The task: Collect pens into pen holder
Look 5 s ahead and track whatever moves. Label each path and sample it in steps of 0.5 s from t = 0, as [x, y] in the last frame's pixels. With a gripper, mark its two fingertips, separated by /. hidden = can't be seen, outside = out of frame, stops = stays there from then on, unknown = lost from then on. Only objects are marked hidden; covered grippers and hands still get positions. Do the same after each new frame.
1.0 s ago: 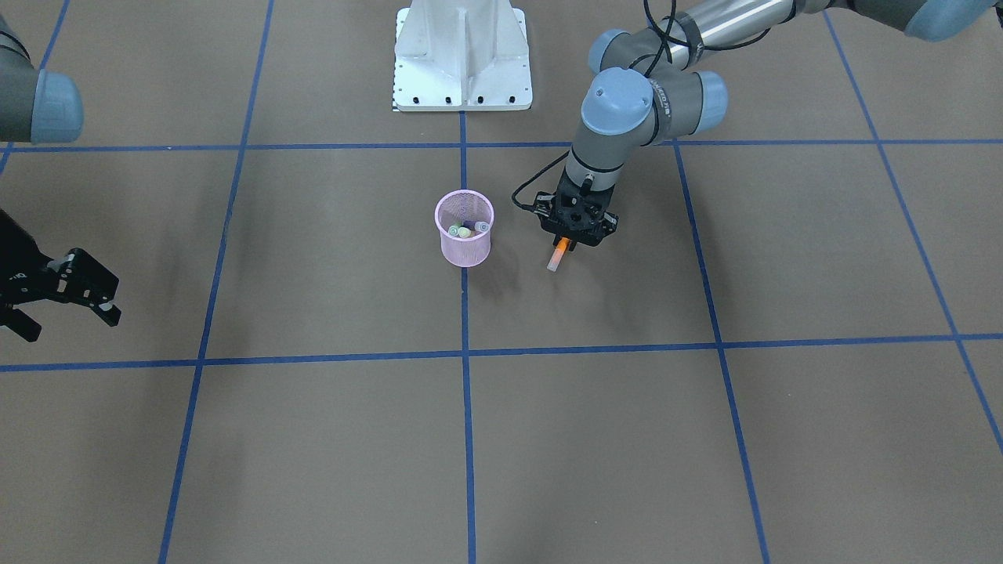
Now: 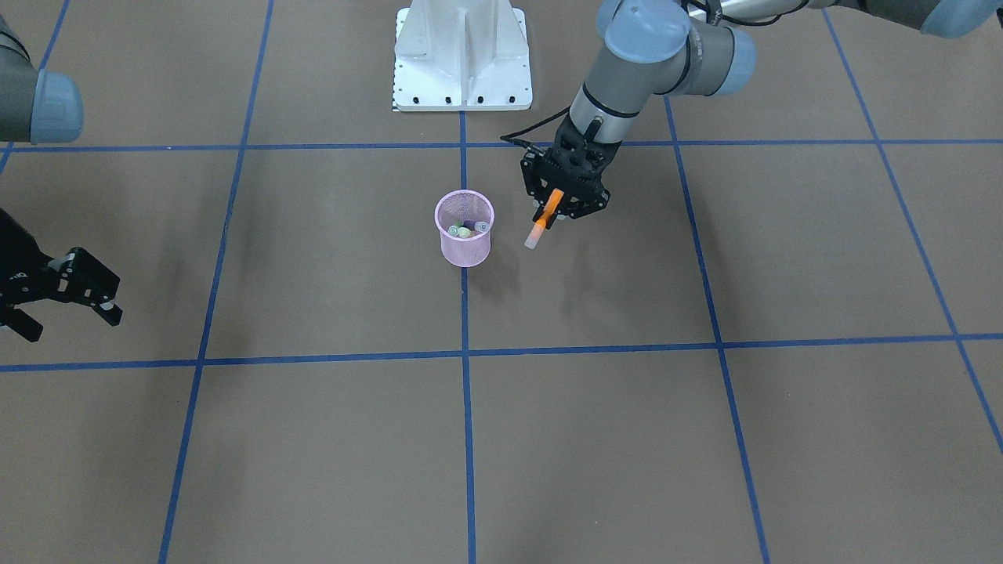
orange highlighter pen: [544, 218] [508, 206] [471, 197] [452, 204] [450, 219] stops
robot's left gripper: [547, 226]/[537, 220] [497, 204]/[489, 196] [463, 209]/[457, 199] [446, 207]/[441, 196] [449, 213]/[441, 198] [474, 234]/[445, 184] [550, 278]/[509, 235] [695, 306]/[643, 269] [877, 309]/[815, 273] outside/[934, 254] outside
robot's right gripper: [117, 320]/[42, 335] [118, 320]/[43, 336] [118, 320]/[43, 336] [118, 321]/[43, 336] [119, 321]/[44, 337] [95, 326]/[18, 341] outside outside outside outside outside

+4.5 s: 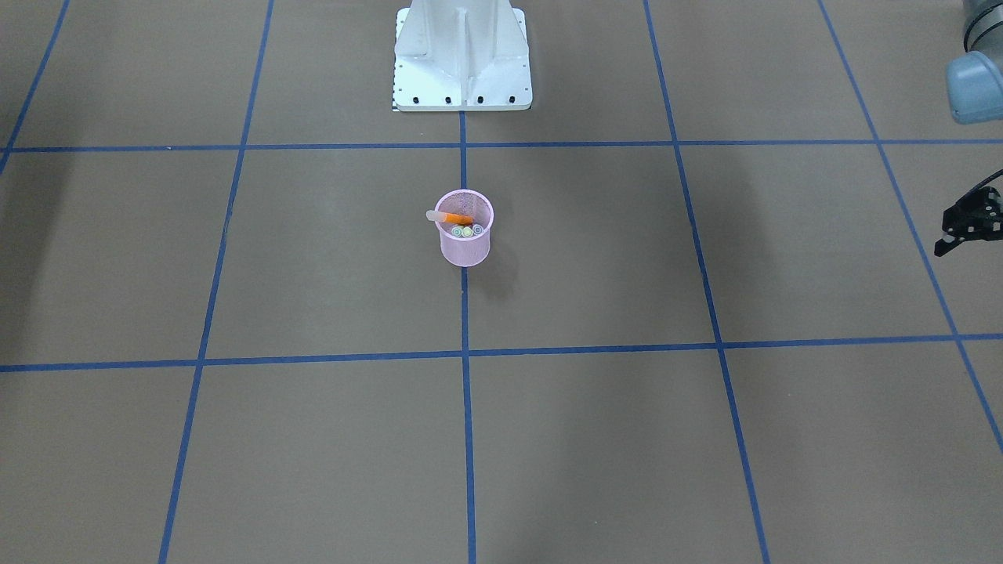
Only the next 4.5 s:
robot's left gripper: outside/[940, 252] outside outside outside outside outside outside stops

